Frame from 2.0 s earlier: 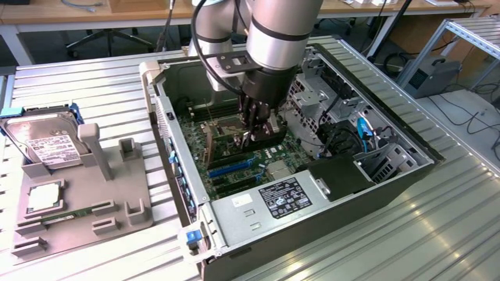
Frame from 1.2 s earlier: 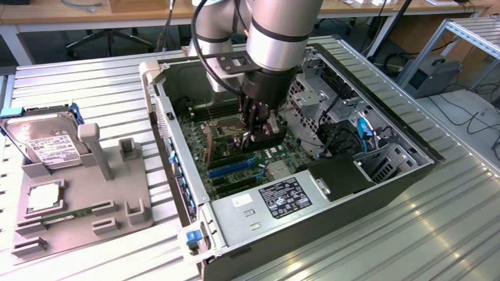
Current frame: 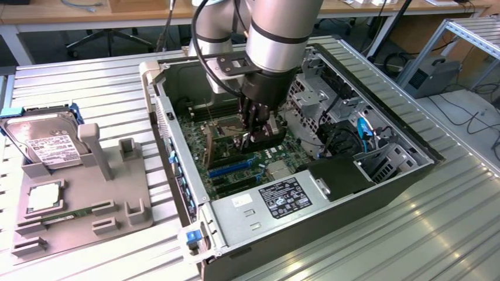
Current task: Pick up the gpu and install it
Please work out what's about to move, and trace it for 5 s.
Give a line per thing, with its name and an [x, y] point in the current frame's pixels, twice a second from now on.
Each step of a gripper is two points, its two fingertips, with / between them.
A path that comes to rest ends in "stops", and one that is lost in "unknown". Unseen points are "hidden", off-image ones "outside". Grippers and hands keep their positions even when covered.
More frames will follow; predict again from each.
graphics card: [246, 143] [245, 144] [244, 145] [243, 146] [242, 147] stops

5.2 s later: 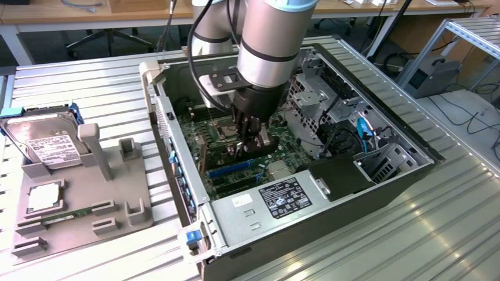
gripper: [241, 146]/[244, 153] [238, 147]/[242, 154] [237, 148]/[240, 155] [237, 148]/[240, 155] [237, 149]/[240, 155] [234, 149]/[237, 156] [233, 150]/[236, 157] stops

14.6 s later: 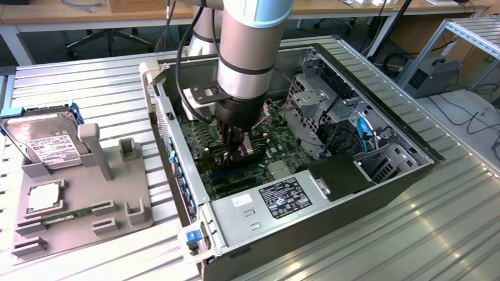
gripper: [228, 156]/[231, 162] [228, 156]/[231, 162] [228, 155]/[232, 163] [227, 153]/[233, 165] [227, 150]/[233, 162] [228, 143]/[234, 155] [227, 135]/[233, 147] [229, 135]/[233, 143] [235, 137]/[235, 138] [243, 135]/[243, 135] [252, 133]/[252, 133]

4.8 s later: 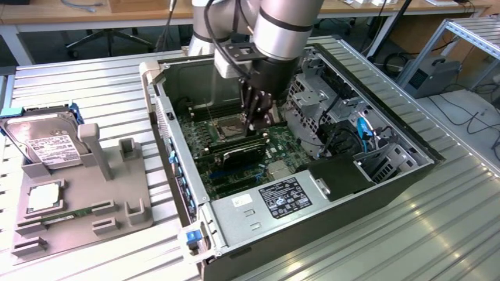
gripper: [248, 134]/[248, 134] [256, 132]/[256, 132] [257, 131]/[257, 132] [254, 133]/[254, 133] [243, 138]/[243, 138] [235, 141]/[235, 141] [229, 144]/[229, 144] [224, 147]/[224, 148] [221, 150]/[221, 150] stops

